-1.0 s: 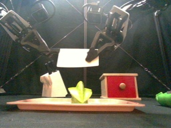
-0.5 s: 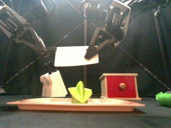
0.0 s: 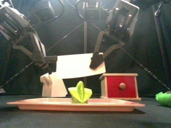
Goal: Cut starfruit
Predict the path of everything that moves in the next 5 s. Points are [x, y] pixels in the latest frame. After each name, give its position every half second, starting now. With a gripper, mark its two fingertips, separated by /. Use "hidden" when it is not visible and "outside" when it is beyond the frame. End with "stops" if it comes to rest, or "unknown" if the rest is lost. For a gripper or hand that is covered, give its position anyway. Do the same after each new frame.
cleaver with black handle: [78, 65] [77, 71] [76, 71] [76, 69] [76, 70] [76, 72] [76, 78] [76, 81] [75, 83] [75, 86] [74, 87]
robot's left gripper: [40, 56]/[34, 52] [40, 59]/[33, 55] [40, 58]/[33, 54] [41, 55]/[34, 51] [42, 56]/[35, 52] [41, 58]/[35, 54] [40, 65]/[34, 62] [41, 67]/[35, 64] [40, 71]/[35, 68] [40, 71]/[34, 68] [39, 76]/[33, 74]
robot's right gripper: [96, 57]/[96, 58] [96, 64]/[96, 65] [94, 65]/[93, 66] [92, 65]/[91, 65] [91, 66]/[91, 66] [92, 69]/[92, 69] [92, 74]/[92, 74] [92, 76]/[92, 76] [92, 78]/[92, 78] [92, 80]/[92, 80] [92, 82]/[92, 82]

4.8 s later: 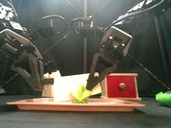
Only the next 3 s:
cleaver with black handle: [74, 87] [74, 87] [74, 87] [76, 90] [78, 91] [77, 82] [76, 69]
green starfruit: [81, 95] [80, 95] [80, 95] [76, 95] [72, 95] stops
robot's left gripper: [39, 75]/[33, 72] [39, 77]/[33, 75] [39, 77]/[33, 75] [39, 78]/[33, 75] [42, 76]/[37, 74] [46, 62]/[41, 59] [50, 46]/[46, 41]
robot's right gripper: [92, 81]/[92, 81] [93, 83]/[93, 83] [94, 85]/[94, 85] [95, 86]/[95, 86] [99, 95]/[99, 95] [96, 85]/[96, 85] [92, 72]/[93, 74]

